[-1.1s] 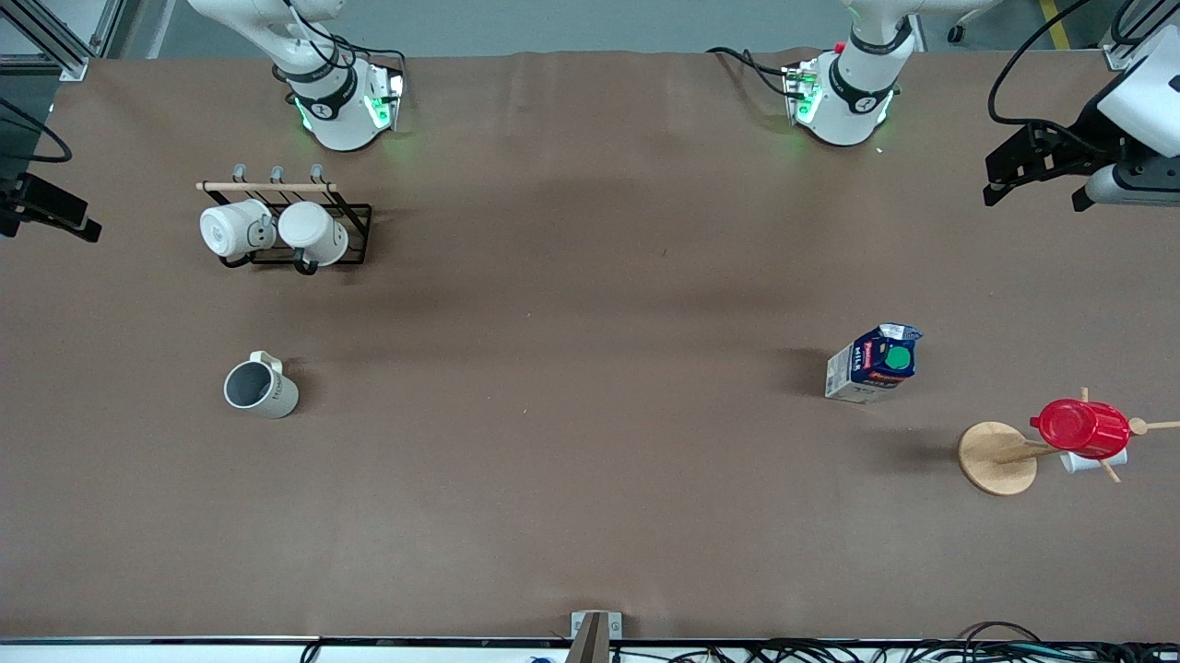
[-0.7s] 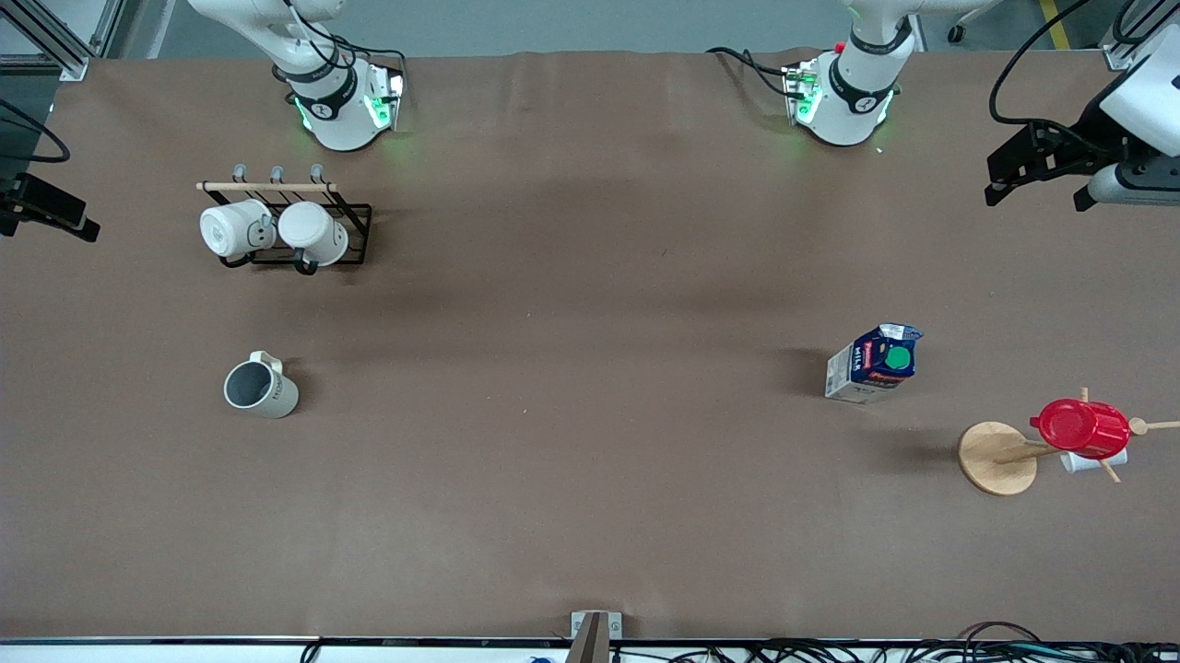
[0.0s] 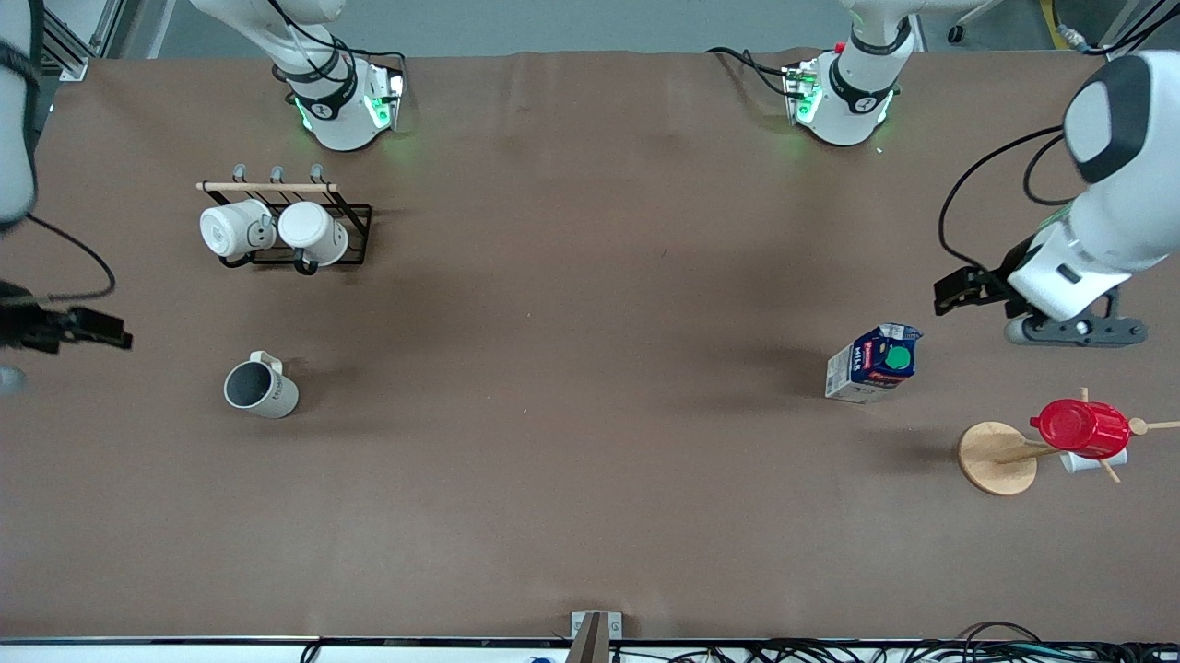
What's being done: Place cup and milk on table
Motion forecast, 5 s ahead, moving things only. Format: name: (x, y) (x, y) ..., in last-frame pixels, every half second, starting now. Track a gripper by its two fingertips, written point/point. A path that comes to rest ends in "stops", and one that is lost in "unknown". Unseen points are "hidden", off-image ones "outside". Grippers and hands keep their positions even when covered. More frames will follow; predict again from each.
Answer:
grey mug: (260, 385) (260, 385) (260, 385) (260, 385) (313, 381) (398, 375) (481, 370) (537, 370) (554, 365) stops
blue and white milk carton: (870, 365) (870, 365) (870, 365) (873, 365) (876, 368) (879, 373) (876, 377) (794, 372) (718, 363) (661, 358) (625, 357)
robot's left gripper: (943, 309)/(1009, 310) (896, 342)/(955, 345) (877, 354)/(931, 359) (881, 351)/(913, 355) (891, 355)/(913, 357) (910, 354)/(934, 356) (889, 359)/(913, 361) (807, 354)/(831, 354) (709, 343)/(732, 341) (654, 342)/(676, 338) (611, 343)/(633, 338)
robot's right gripper: (58, 344)/(126, 340) (138, 402)/(194, 393) (192, 398)/(242, 387) (214, 395)/(244, 388) (234, 390)/(236, 390) (284, 374)/(286, 374) (458, 366)/(460, 366) (517, 366)/(519, 366) (532, 359)/(534, 360) (534, 357)/(543, 360) (481, 354)/(530, 369)

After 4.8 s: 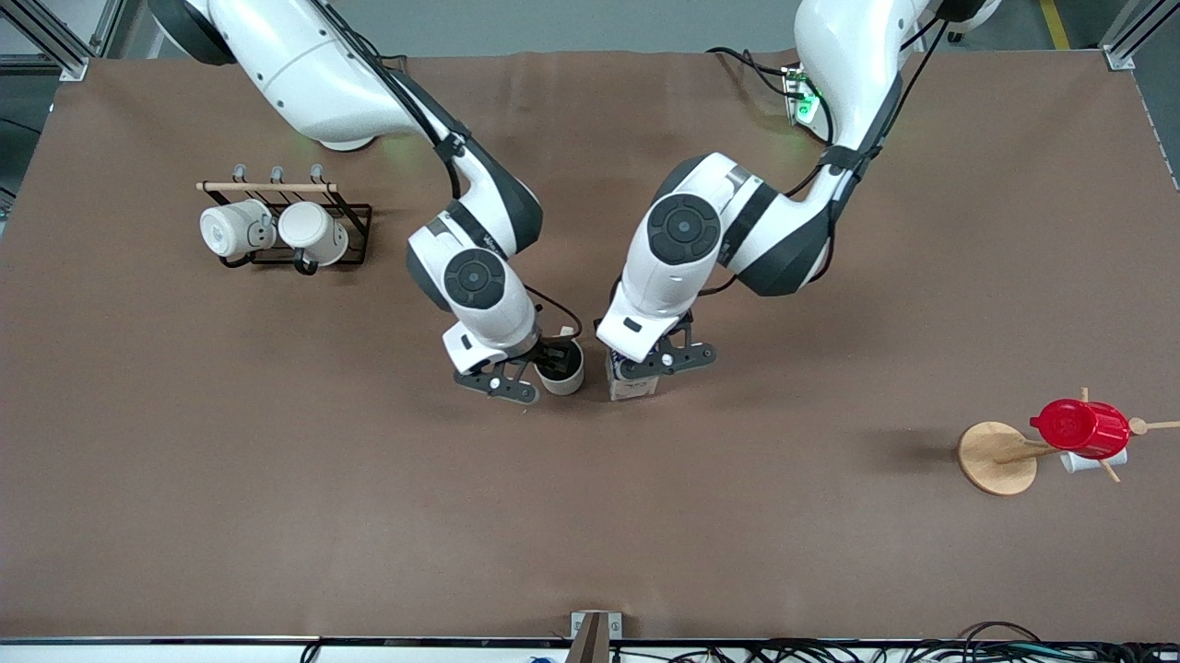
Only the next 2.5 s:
blue and white milk carton: (632, 359) (608, 354) stops
robot's left gripper: (624, 345)/(646, 340) (593, 341)/(629, 334) (622, 351)/(679, 338) (840, 333)/(910, 317) (966, 270)/(1045, 264) (976, 215)/(1055, 213)
robot's right gripper: (515, 358)/(551, 367) (357, 334)/(416, 352) (114, 292)/(183, 311) (43, 234)/(117, 249) (42, 237)/(116, 250) (32, 238)/(111, 245)

